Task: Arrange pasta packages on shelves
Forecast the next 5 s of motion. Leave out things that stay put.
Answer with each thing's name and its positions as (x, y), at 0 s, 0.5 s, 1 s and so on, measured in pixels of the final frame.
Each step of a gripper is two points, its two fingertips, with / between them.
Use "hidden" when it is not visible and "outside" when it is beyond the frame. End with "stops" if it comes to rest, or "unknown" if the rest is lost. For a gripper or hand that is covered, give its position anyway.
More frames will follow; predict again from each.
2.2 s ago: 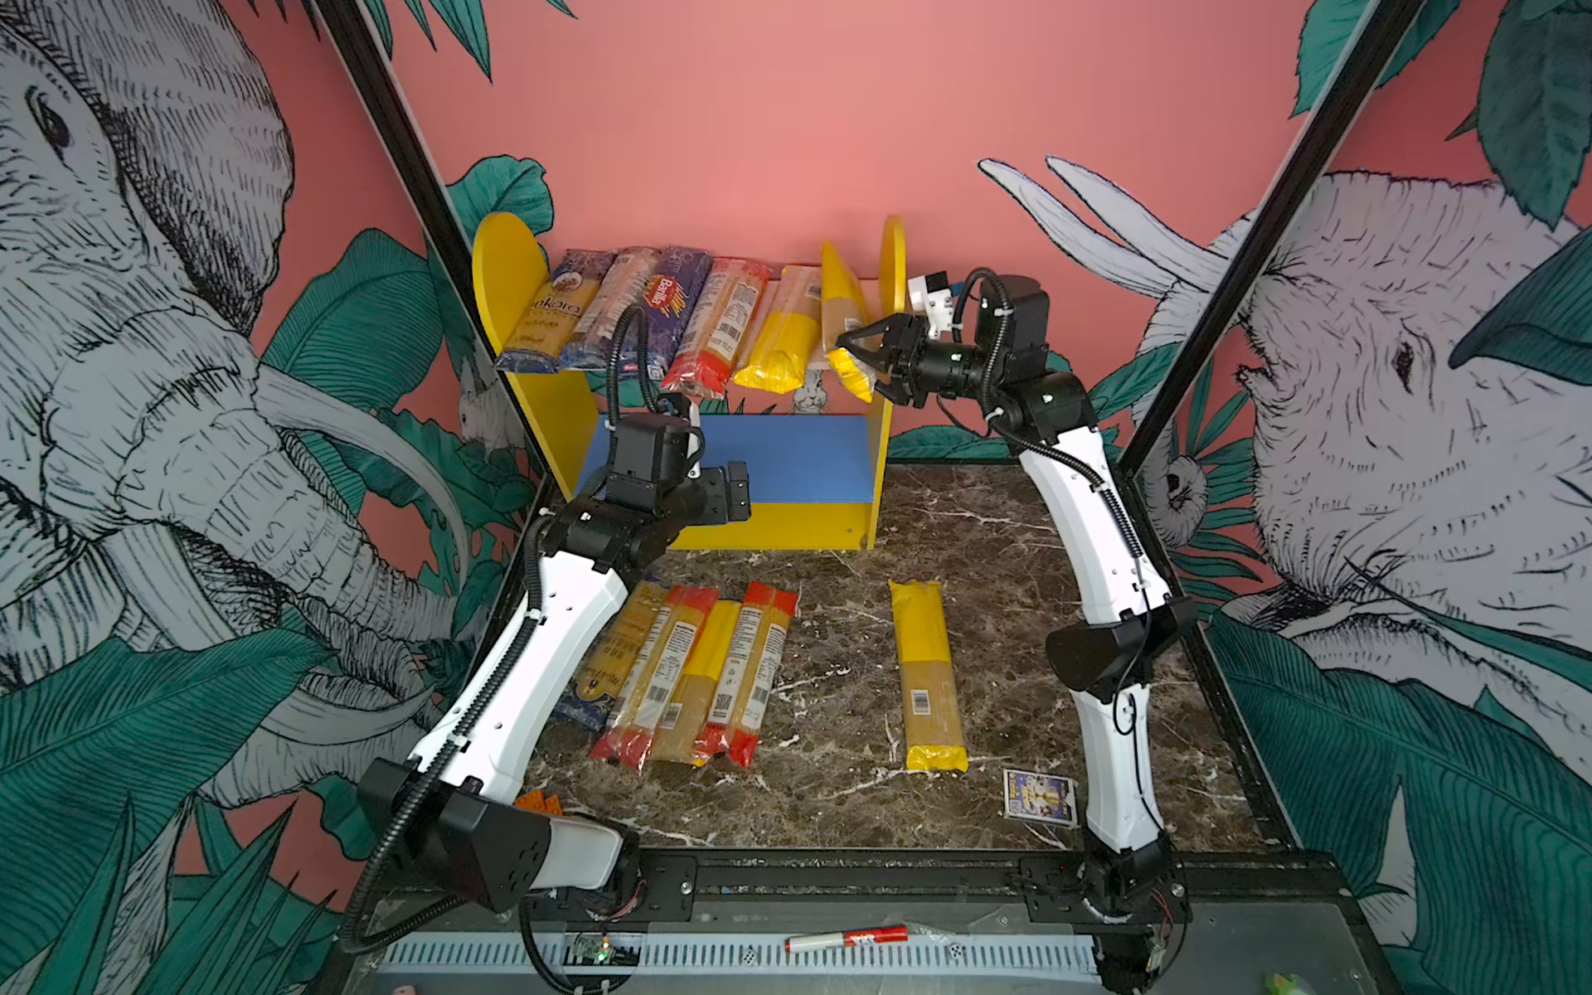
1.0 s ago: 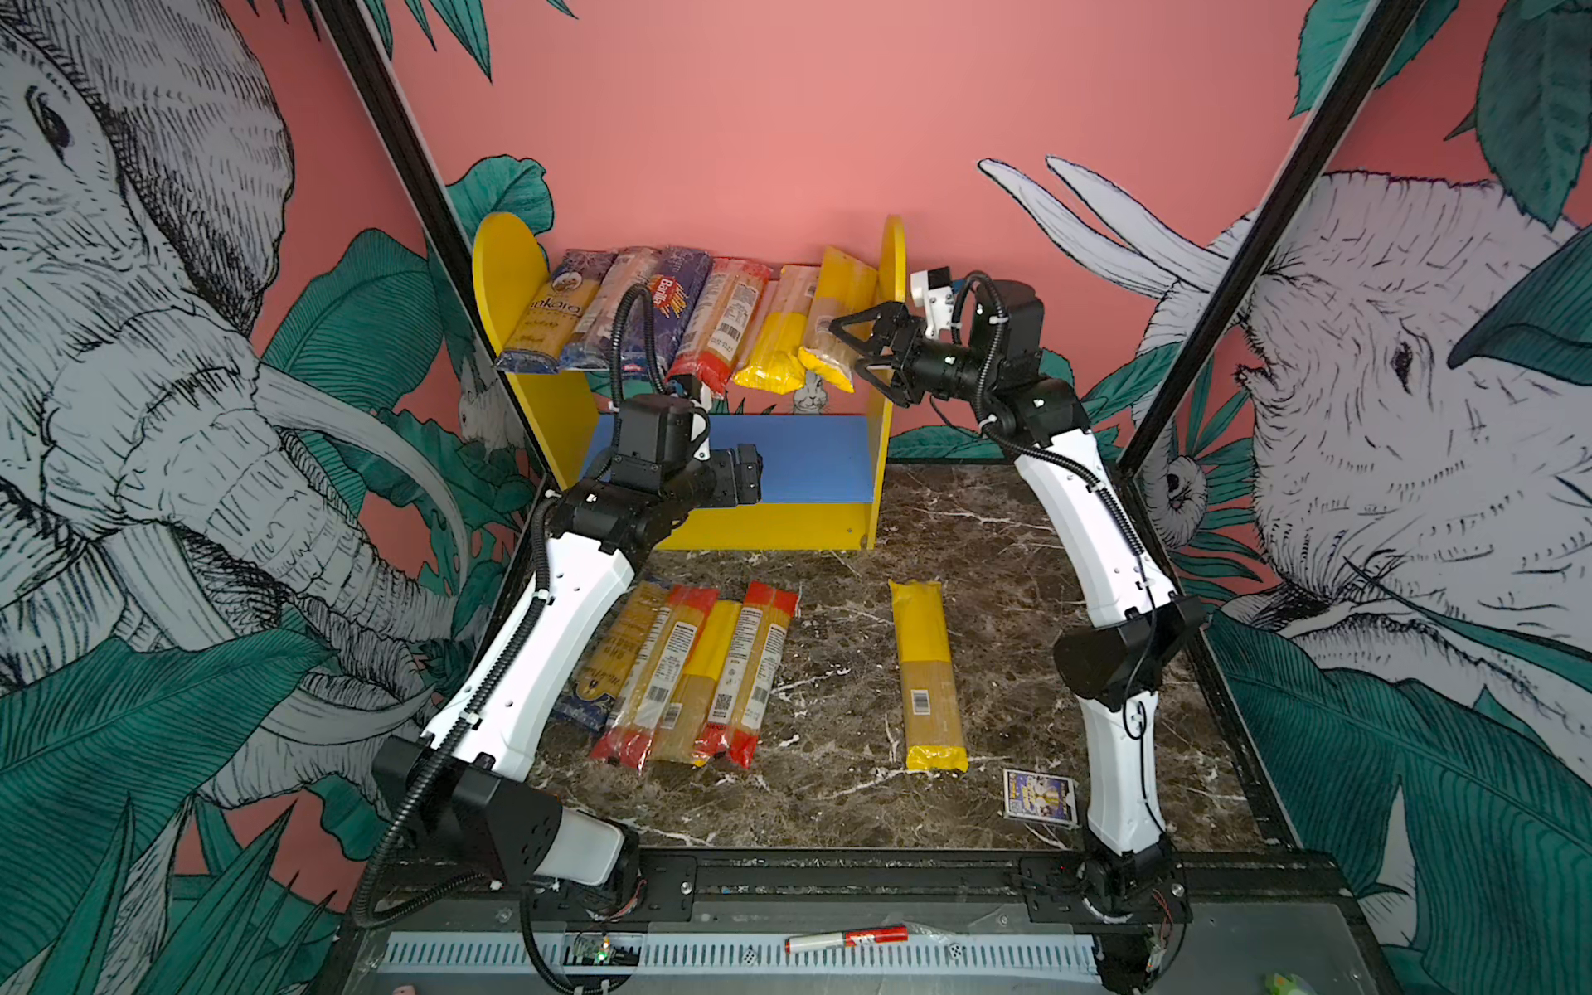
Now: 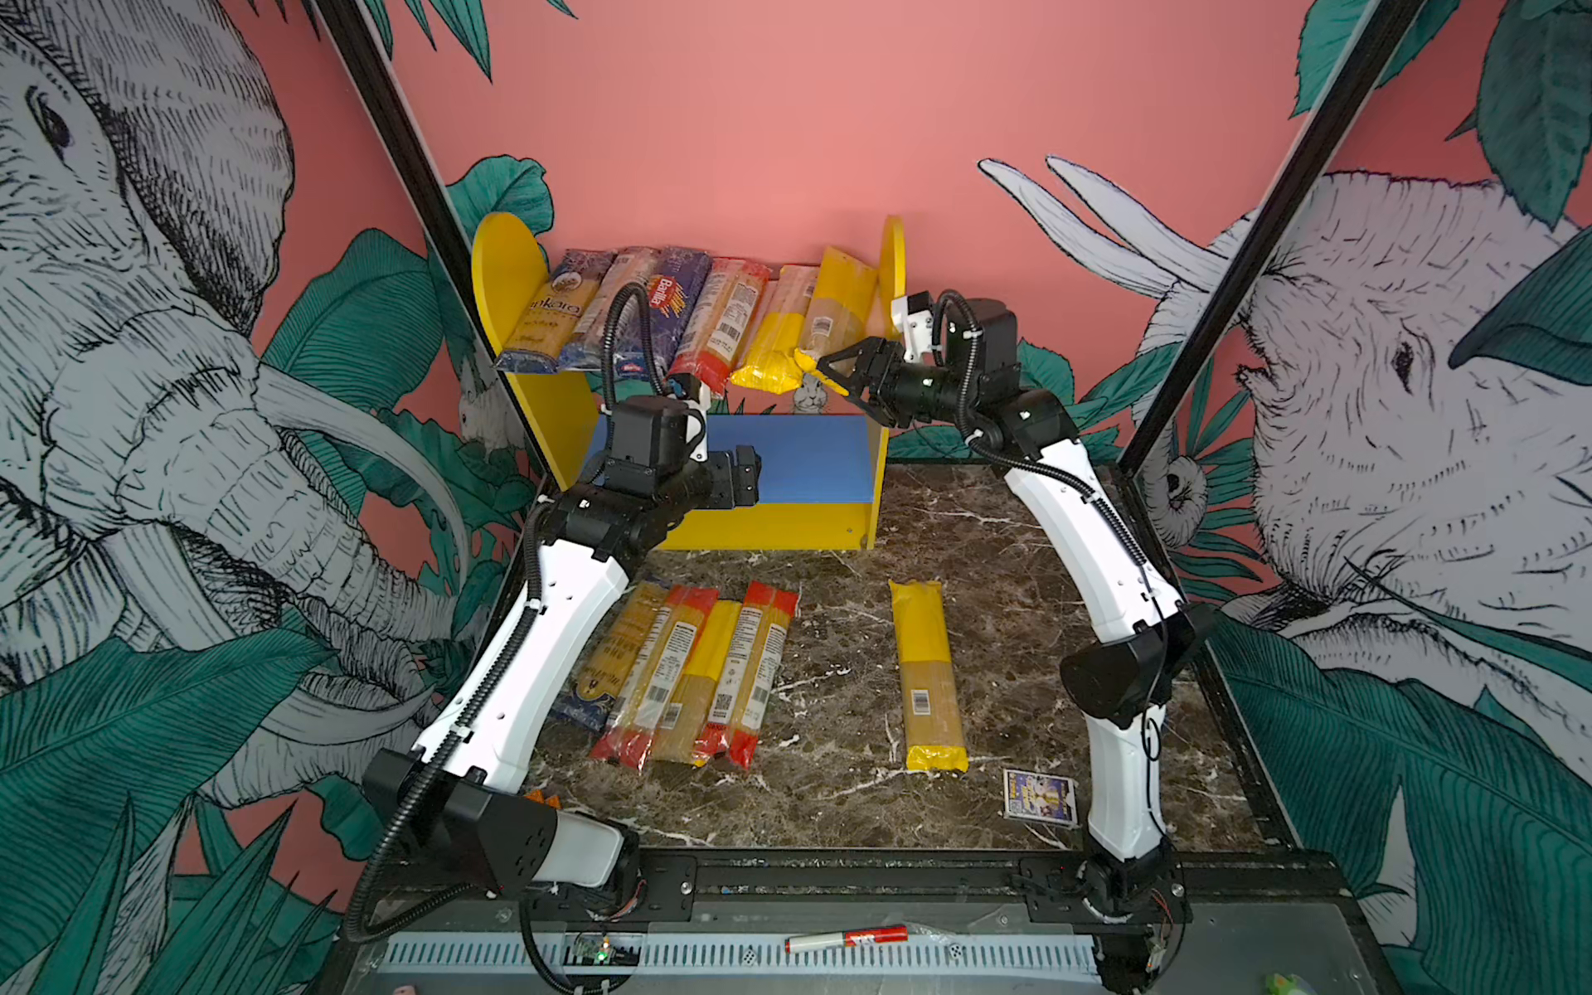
robot's left gripper: (696, 464)/(758, 463) (690, 468)/(752, 467) (686, 469)/(748, 467) (657, 488)/(726, 484) (675, 577)/(746, 580) (685, 619)/(754, 625) (719, 593)/(784, 608) (700, 590)/(764, 598) (673, 610)/(741, 614) (642, 643)/(712, 643) (628, 655)/(699, 653)
robot's right gripper: (820, 366)/(837, 387) (833, 366)/(843, 378) (839, 352)/(862, 381) (852, 394)/(886, 422) (897, 496)/(947, 506) (936, 583)/(993, 587) (936, 650)/(997, 654) (925, 687)/(987, 690) (918, 729)/(981, 727) (899, 733)/(961, 728) (900, 731)/(961, 727)

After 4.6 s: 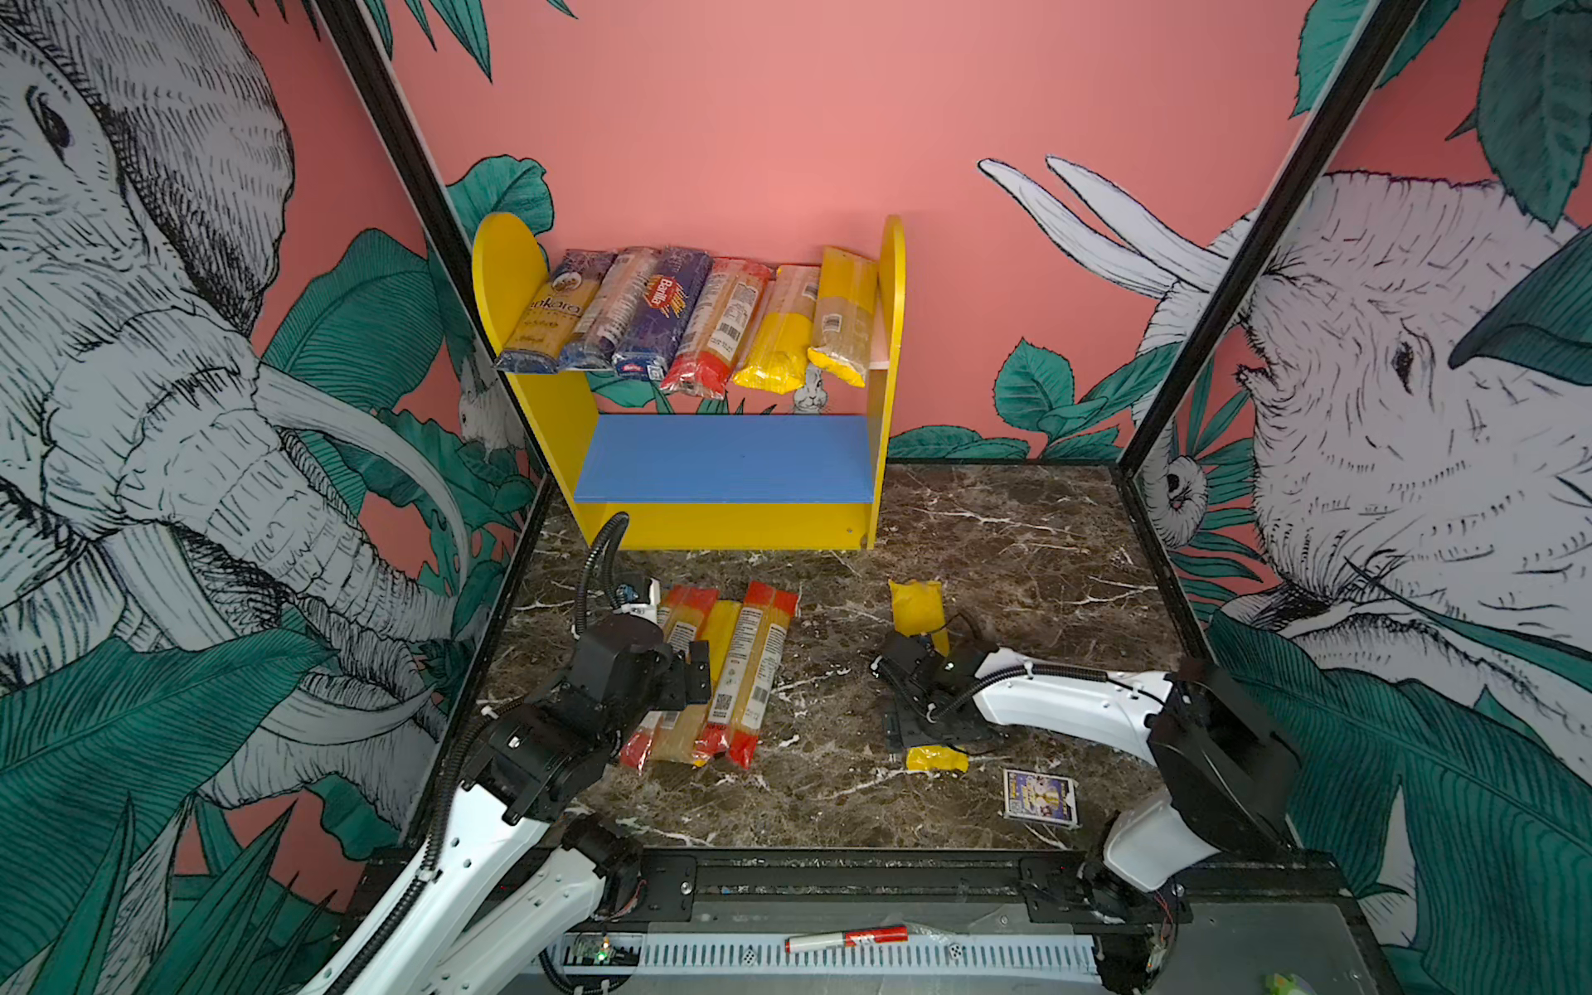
yellow spaghetti package: (928, 674) (928, 674) (926, 670) (904, 661) (865, 637) (824, 580) (792, 507) (793, 450) (814, 451) stops
robot's left gripper: (636, 648)/(707, 646) (628, 655)/(699, 653) (629, 655)/(701, 653) (635, 648)/(705, 647) (631, 645)/(703, 646) (622, 627)/(696, 629) (635, 594)/(708, 602) (628, 579)/(703, 588) (631, 575)/(705, 584) (634, 571)/(708, 580) (629, 585)/(703, 587)
robot's right gripper: (897, 733)/(958, 728) (901, 731)/(961, 727) (917, 724)/(934, 724) (901, 724)/(917, 725) (853, 683)/(866, 686) (815, 631)/(826, 635) (785, 550)/(795, 553) (785, 501)/(796, 501) (818, 488)/(830, 487) (805, 468)/(843, 467) (813, 493)/(853, 492)

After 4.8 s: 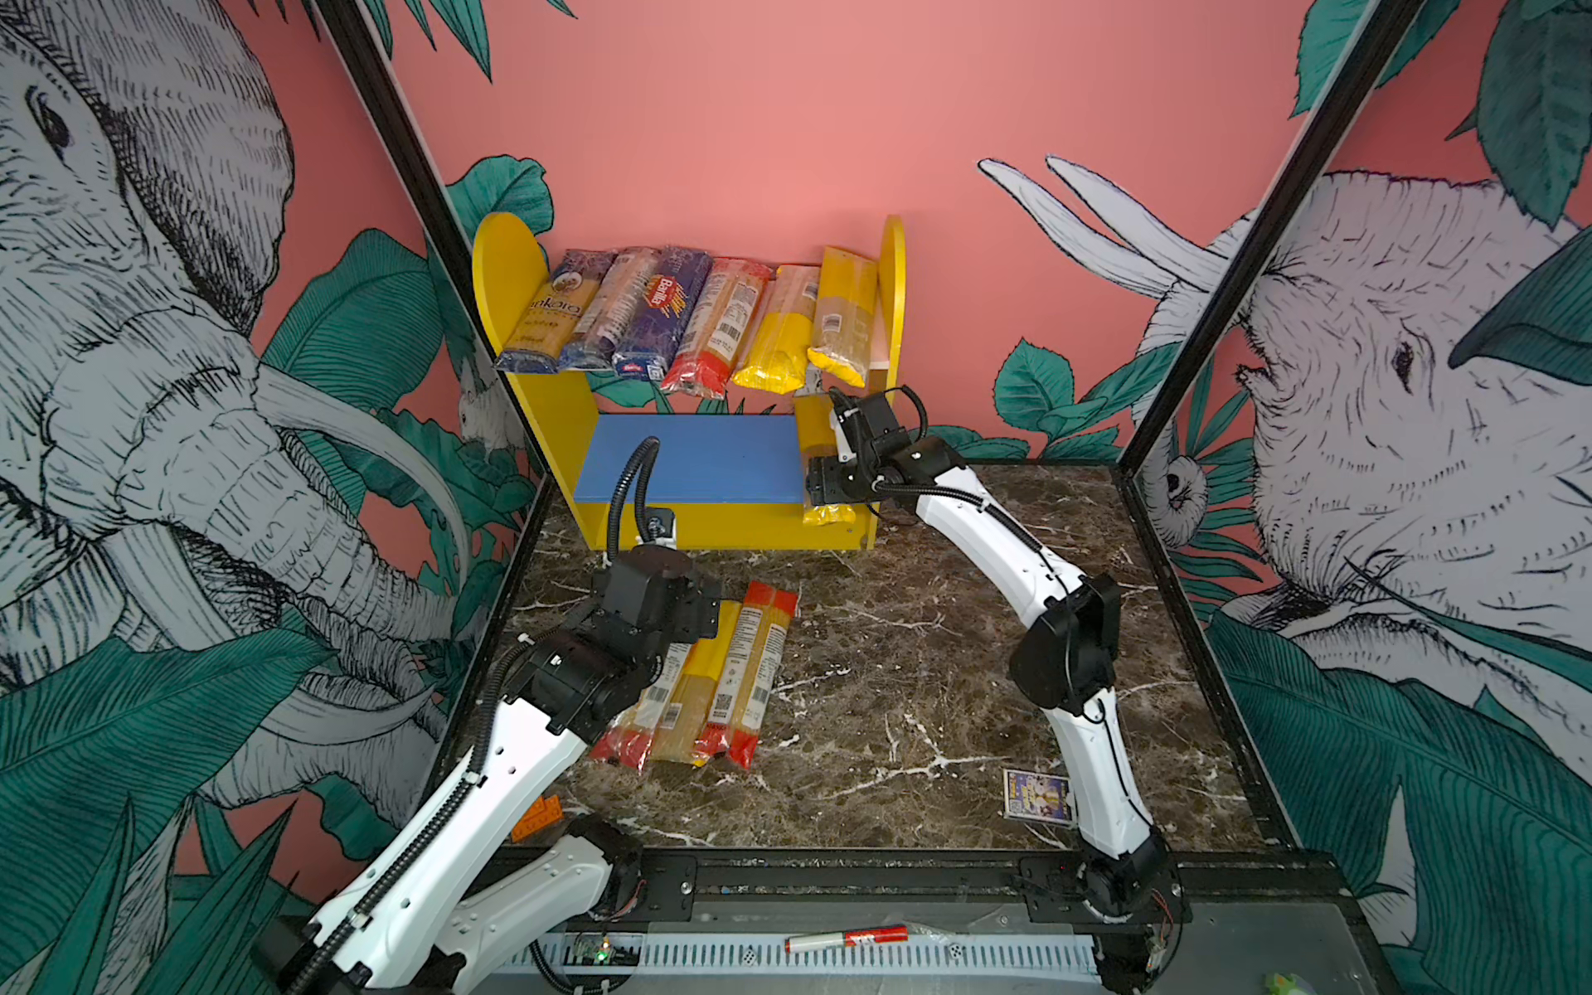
red spaghetti package: (749, 672) (749, 672) (749, 672) (749, 672) (750, 671) (762, 666) (765, 664) (769, 661) (776, 654) (750, 670) (718, 609)
robot's left gripper: (630, 578)/(704, 582) (637, 608)/(707, 603) (696, 668)/(760, 667) (706, 715)/(770, 717) (718, 725)/(780, 732) (748, 712)/(807, 720) (740, 710)/(802, 718) (743, 703)/(803, 705) (779, 689)/(785, 689) (740, 713)/(752, 713) (709, 660)/(721, 659)
robot's right gripper: (808, 482)/(847, 482) (826, 539)/(869, 536) (865, 586)/(922, 578) (916, 624)/(974, 612) (924, 633)/(982, 621) (923, 625)/(980, 614) (925, 609)/(981, 599) (929, 592)/(984, 585) (929, 584)/(984, 579) (909, 569)/(960, 568) (900, 552)/(946, 557)

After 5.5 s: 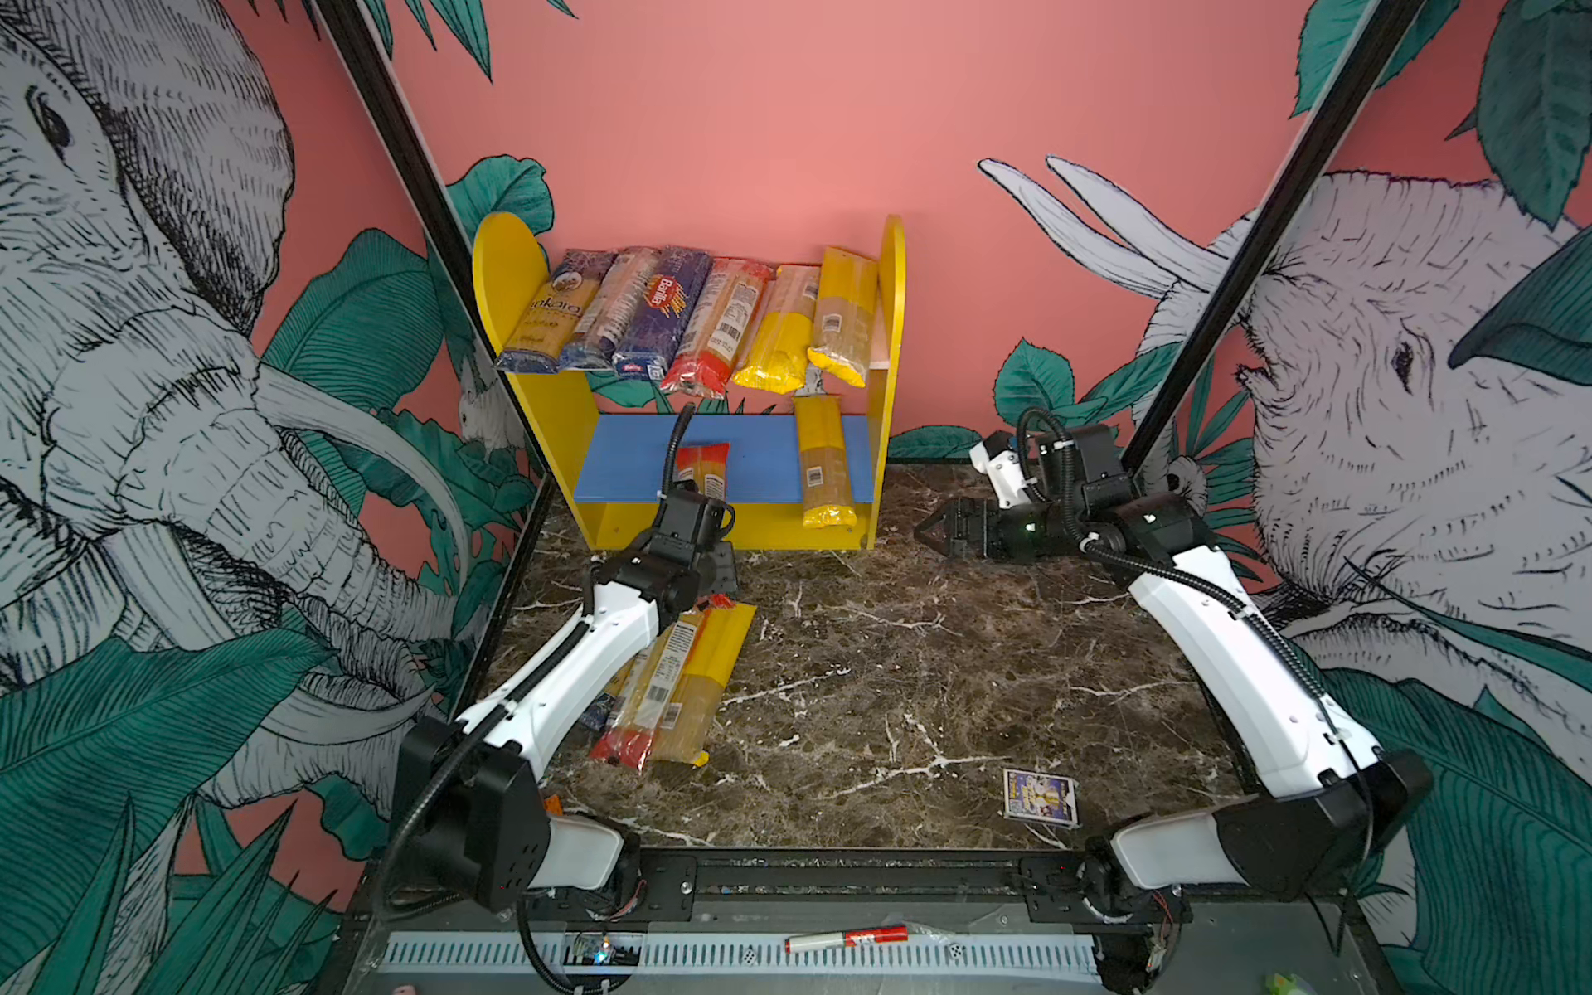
red spaghetti package: (701, 525) (726, 468) (746, 453) (757, 457) stops
yellow spaghetti package: (704, 682) (704, 682) (704, 682) (704, 682) (704, 682) (704, 682) (704, 682) (704, 682) (729, 663) stops
robot's left gripper: (704, 564)/(716, 562) (727, 502)/(738, 501) (750, 479)/(760, 477) (748, 475)/(783, 467) (734, 494)/(777, 486) (680, 577)/(730, 567) (629, 711)/(682, 687) (660, 740)/(709, 716) (714, 705)/(762, 688) stops
robot's right gripper: (916, 533)/(962, 541) (933, 518)/(982, 531) (949, 512)/(1000, 529) (956, 513)/(1007, 531) (955, 528)/(1004, 547) (942, 541)/(989, 556) (921, 565)/(966, 575) (947, 598)/(993, 604) (943, 600)/(991, 607) (933, 601)/(981, 605) (942, 591)/(989, 594)

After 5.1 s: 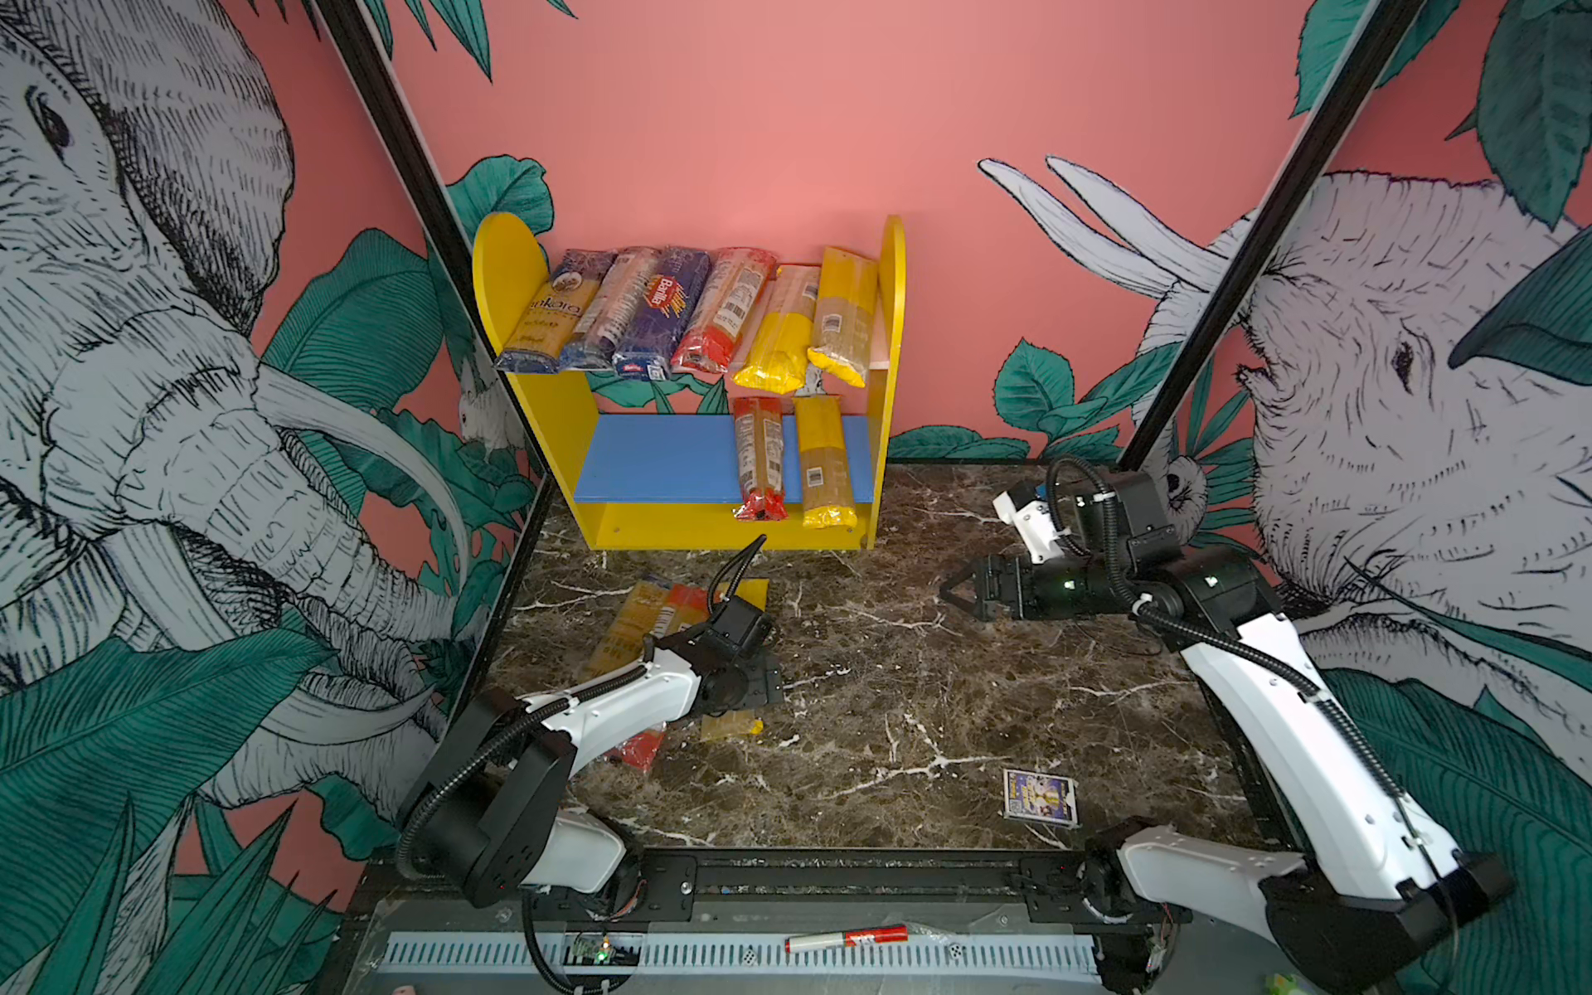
yellow spaghetti package: (736, 659) (737, 656) (739, 652) (729, 669) (690, 632) (672, 560) (676, 494) (689, 453) (699, 447) (709, 455) (711, 455)
robot's left gripper: (715, 698)/(773, 686) (704, 712)/(763, 701) (734, 694)/(752, 690) (729, 712)/(743, 709) (680, 675)/(697, 673) (649, 602)/(665, 599) (671, 524)/(686, 522) (685, 481)/(698, 479) (698, 479)/(711, 476) (696, 473)/(729, 464) (682, 474)/(727, 464)
robot's right gripper: (943, 592)/(990, 594) (937, 588)/(985, 593) (933, 571)/(980, 576) (933, 573)/(980, 579) (926, 557)/(969, 566) (919, 528)/(960, 542) (926, 509)/(969, 526) (933, 491)/(979, 512) (945, 492)/(992, 515) (951, 504)/(999, 527) (955, 505)/(1002, 527)

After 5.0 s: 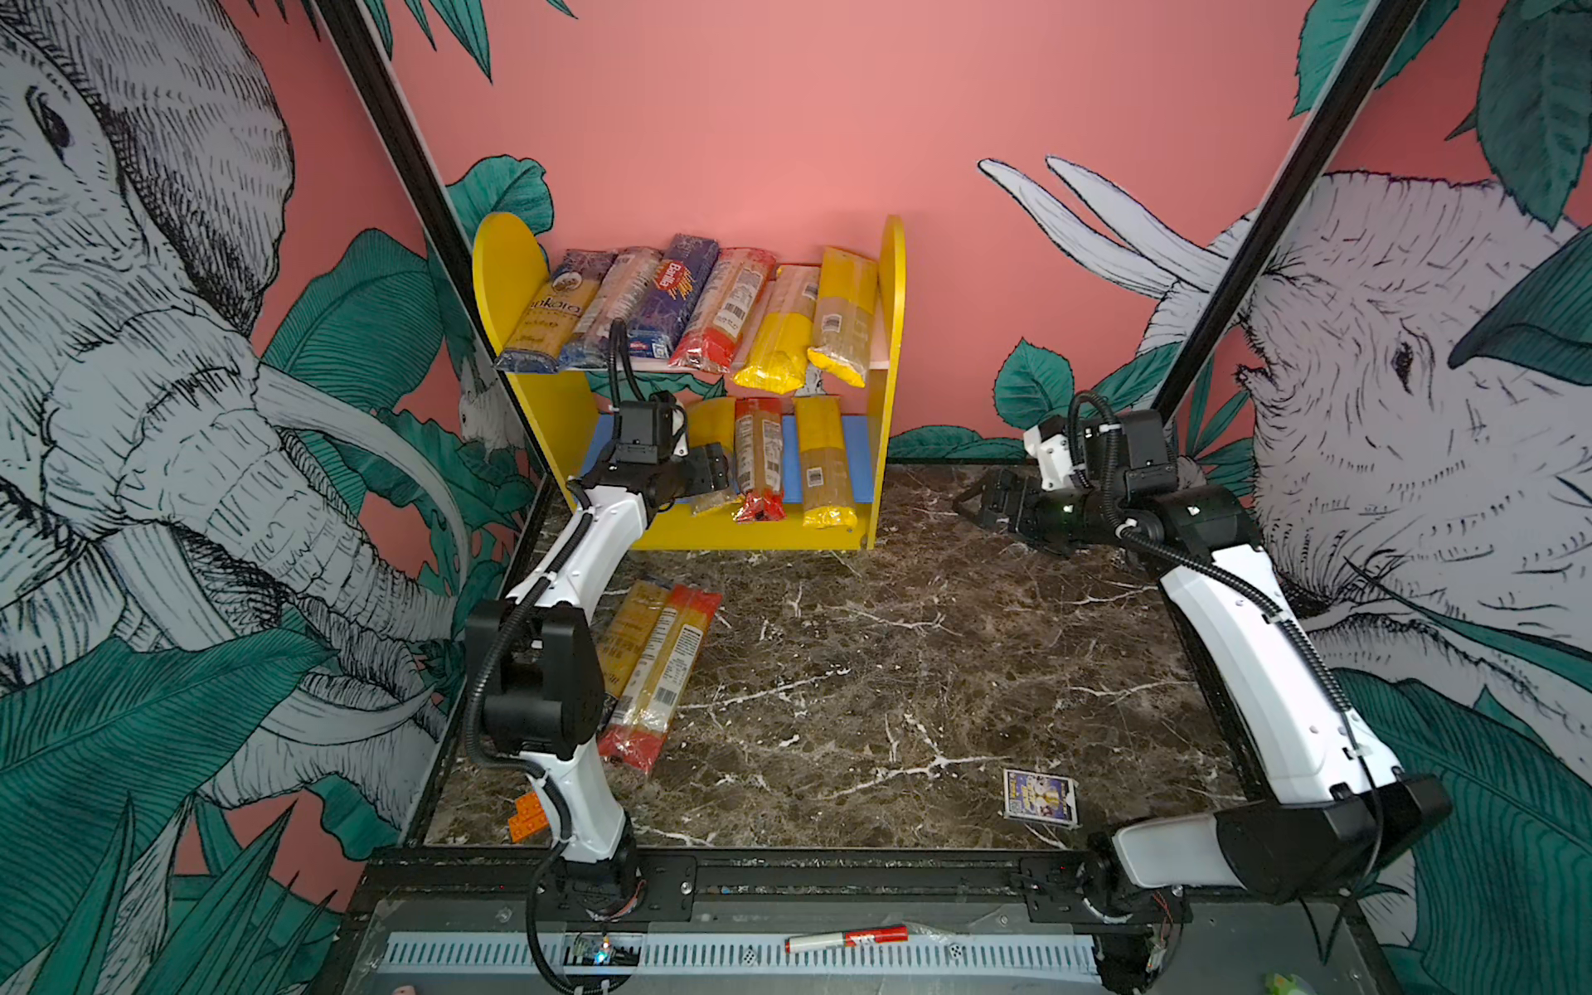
red spaghetti package: (659, 677) (659, 677) (659, 677) (659, 677) (659, 677) (659, 677) (659, 677) (660, 676) (678, 658) (698, 633) (696, 632)
robot's left gripper: (682, 474)/(727, 464) (648, 539)/(701, 529) (625, 676)/(685, 663) (640, 739)/(697, 721) (665, 755)/(720, 739) (692, 734)/(746, 723) (621, 740)/(679, 717) (633, 755)/(687, 731) (673, 721)/(721, 703) (692, 680)/(746, 666) (670, 667)/(728, 659)
robot's right gripper: (955, 505)/(1002, 527) (955, 527)/(1000, 548) (939, 583)/(984, 596) (909, 575)/(955, 582) (906, 570)/(952, 576) (933, 605)/(981, 608) (940, 607)/(990, 608) (941, 606)/(991, 608) (956, 599)/(1008, 604) (960, 597)/(1013, 603) (949, 570)/(1002, 578)

